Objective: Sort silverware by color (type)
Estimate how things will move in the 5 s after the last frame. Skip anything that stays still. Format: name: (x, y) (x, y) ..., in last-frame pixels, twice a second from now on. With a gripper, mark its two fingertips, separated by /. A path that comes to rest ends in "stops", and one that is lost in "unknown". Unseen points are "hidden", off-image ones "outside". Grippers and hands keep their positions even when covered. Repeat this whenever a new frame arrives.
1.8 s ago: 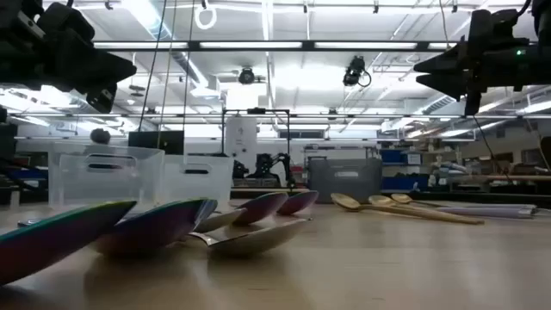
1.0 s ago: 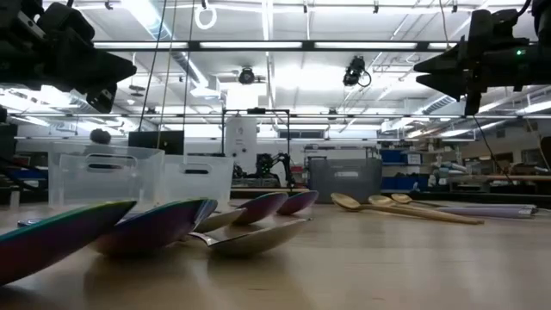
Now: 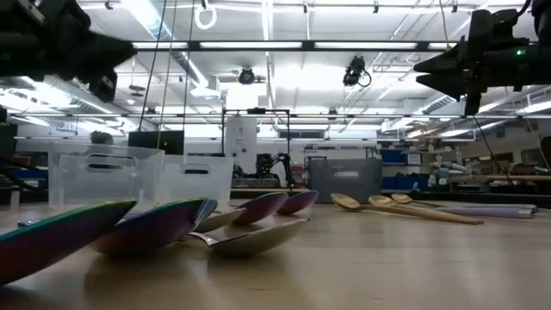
wooden spoon: (424, 207) (424, 207) (424, 207) (424, 207) (424, 207) (424, 207) (424, 207) (418, 207) (399, 190) (372, 160) (345, 131)
lavender utensil: (484, 212) (484, 212) (484, 212) (484, 212) (484, 212) (484, 212) (484, 212) (504, 211) (519, 211) stops
robot's left gripper: (135, 49)/(132, 44) (133, 9)/(130, 3) (145, 40)/(144, 35) (147, 47)/(146, 42) (152, 72)/(151, 60) (154, 74)/(152, 57) (154, 69)/(152, 51) (154, 70)/(152, 53) (154, 71)/(152, 53) (154, 74)/(152, 56) (168, 83)/(168, 68)
robot's right gripper: (414, 69)/(416, 80) (417, 55)/(418, 67) (404, 75)/(405, 86) (383, 117)/(389, 123) (363, 136)/(369, 141) (380, 176)/(385, 176) (404, 209)/(410, 207) (403, 212)/(405, 211) (396, 208)/(396, 208) (355, 152)/(356, 153) (332, 126)/(333, 127)

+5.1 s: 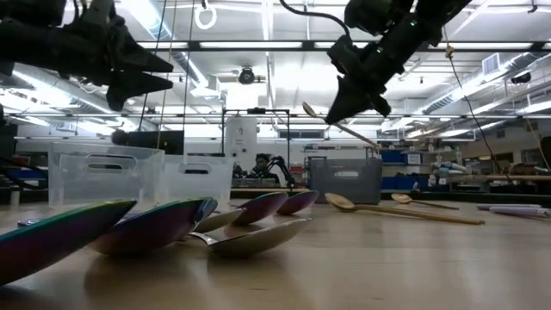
wooden spoon: (339, 125) (333, 115) (342, 126) (337, 146) hidden hidden hidden hidden hidden hidden hidden
robot's left gripper: (173, 84)/(174, 68) (186, 93)/(187, 78) (187, 89)/(189, 73) (187, 88)/(189, 72) (187, 89)/(189, 74) (187, 89)/(189, 74) (187, 91)/(188, 76) (181, 108)/(177, 97) (197, 108)/(188, 99) (201, 130)/(193, 123) (215, 161)/(203, 156)
robot's right gripper: (327, 119)/(328, 120) (326, 112)/(327, 112) (336, 123)/(336, 123) (333, 144)/(333, 144) (341, 172)/(342, 172) (345, 187)/(349, 187) (340, 183)/(350, 183) (326, 133)/(334, 133) (312, 115)/(318, 118) (312, 115)/(316, 120) (327, 127)/(329, 133)

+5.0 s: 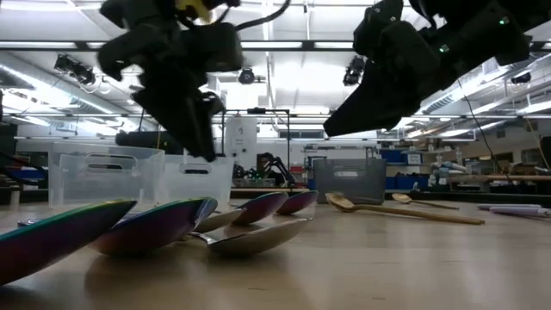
iridescent spoon: (234, 211) (234, 211) (234, 211) (236, 211) (230, 211) (215, 199) (203, 146) (183, 110) (151, 125) (138, 129) (124, 133)
robot's left gripper: (215, 161)/(203, 156) (234, 190)/(213, 193) (231, 207)/(204, 217) (219, 223)/(201, 228) (198, 233)/(195, 234) (189, 198)/(187, 199) (189, 159)/(188, 160) (165, 112)/(164, 113) (137, 121)/(136, 121) (122, 134)/(121, 134) (104, 135)/(104, 135)
robot's right gripper: (327, 127)/(329, 133) (334, 125)/(334, 130) (345, 137)/(344, 141) (342, 134)/(342, 139) (342, 133)/(342, 138) (336, 128)/(336, 131) (336, 130)/(336, 133) (336, 129)/(336, 132) stops

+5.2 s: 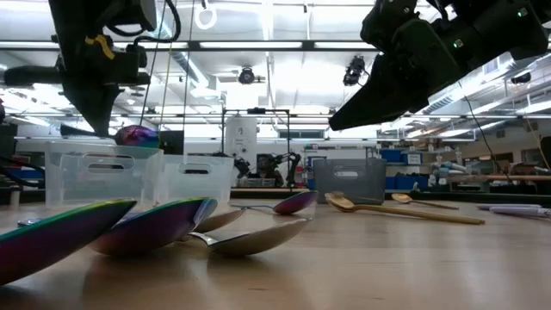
iridescent spoon: (119, 135) (115, 156) (111, 177) (108, 189) stops
robot's left gripper: (104, 138)/(104, 138) (105, 168)/(104, 169) (139, 140)/(128, 146) (198, 120)/(186, 119) (187, 162)/(160, 161) (164, 188)/(133, 186) (145, 136)/(130, 131) (163, 176)/(138, 171) (162, 198)/(133, 195) (167, 221)/(140, 229) (150, 232)/(141, 235)
robot's right gripper: (332, 123)/(333, 126) (331, 120)/(331, 124) (331, 120)/(331, 124) (338, 133)/(338, 135) stops

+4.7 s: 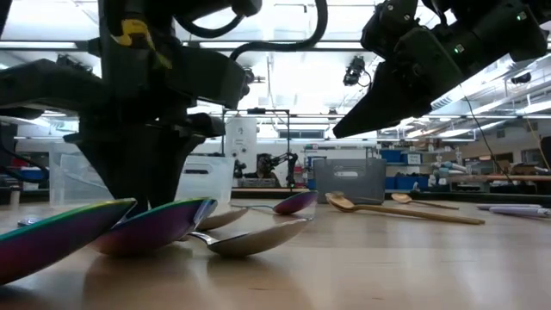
silver spoon: (188, 220) (188, 219) (189, 154) (187, 119) (186, 113) (188, 118) (192, 130) (199, 137) (205, 141) hidden hidden
robot's left gripper: (157, 229)/(135, 235) (152, 230)/(142, 233) (178, 158)/(171, 160) (178, 124)/(173, 126) (178, 111)/(174, 113) (183, 114)/(180, 117) (184, 134)/(182, 138) (197, 144)/(197, 145) (196, 149)/(198, 149) (191, 157)/(195, 156) (206, 144)/(213, 142)

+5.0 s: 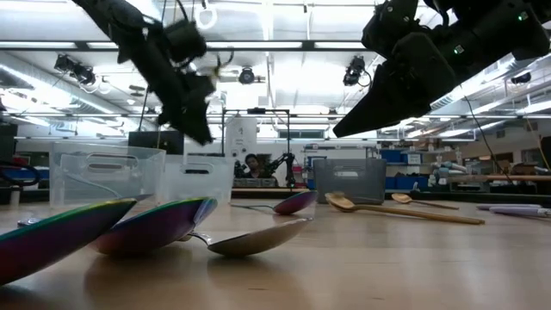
silver spoon: (219, 237) (219, 237) (219, 237) (219, 237) (219, 237) (219, 237) (219, 237) (216, 237) (207, 234) (213, 226) (209, 219)
robot's left gripper: (206, 144)/(213, 142) (215, 111)/(205, 106) (170, 152)/(152, 143) (170, 159)/(149, 154) (168, 162)/(145, 155) (168, 178)/(141, 173) (175, 194)/(144, 195) (176, 201)/(145, 210) (169, 226)/(139, 238) (156, 249)/(145, 254) (169, 195)/(169, 195)
robot's right gripper: (336, 131)/(337, 133) (336, 129)/(336, 132) (332, 123)/(332, 127) (338, 137)/(338, 140) (338, 140)/(339, 141) (344, 148)/(345, 148) stops

